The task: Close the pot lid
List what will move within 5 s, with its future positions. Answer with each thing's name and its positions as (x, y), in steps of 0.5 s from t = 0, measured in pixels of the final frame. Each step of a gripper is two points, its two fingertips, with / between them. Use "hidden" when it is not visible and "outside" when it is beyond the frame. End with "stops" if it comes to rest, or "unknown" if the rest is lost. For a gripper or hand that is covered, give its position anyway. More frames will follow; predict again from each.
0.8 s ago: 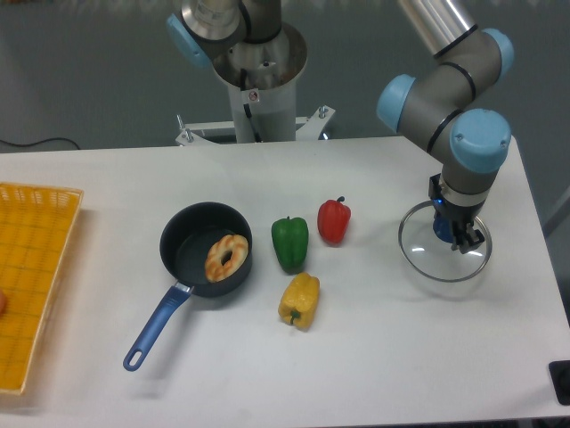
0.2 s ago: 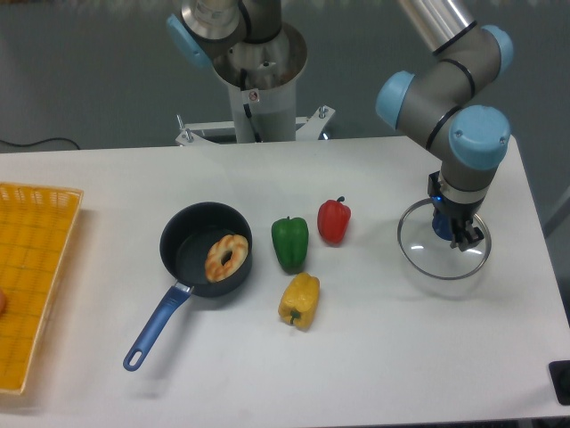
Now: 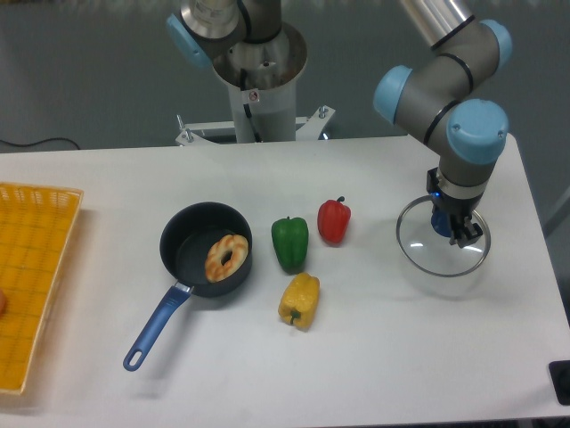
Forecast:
glass lid with blue knob: (443, 235) (426, 233) (404, 230) (379, 228) (345, 229) (308, 231) (275, 233) (251, 233) (237, 231) (229, 232) (221, 234)
gripper: (454, 239)/(440, 215) (436, 237)/(422, 212) (415, 227)/(400, 202) (391, 228)/(374, 205) (354, 230)/(337, 207) (314, 232)/(297, 210) (281, 235)/(264, 213) (255, 235)/(238, 214) (246, 231)/(228, 210) (238, 233)/(220, 213) (229, 235)/(210, 215)

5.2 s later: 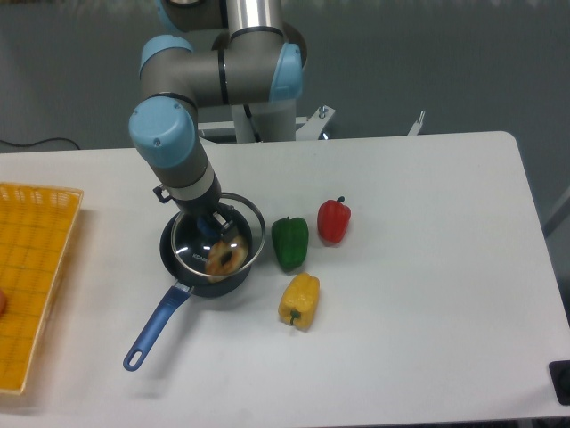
glass lid with blue knob: (218, 235) (213, 237) (208, 239) (206, 241) stops
gripper: (227, 236)/(208, 216) (221, 236)/(202, 217) (216, 239)/(196, 220) (214, 241)/(195, 222) (211, 241)/(192, 222) (212, 242)/(193, 223) (212, 243)/(193, 224) (212, 245)/(190, 223) (213, 246)/(187, 220) (222, 246)/(191, 216) (261, 244)/(228, 214)

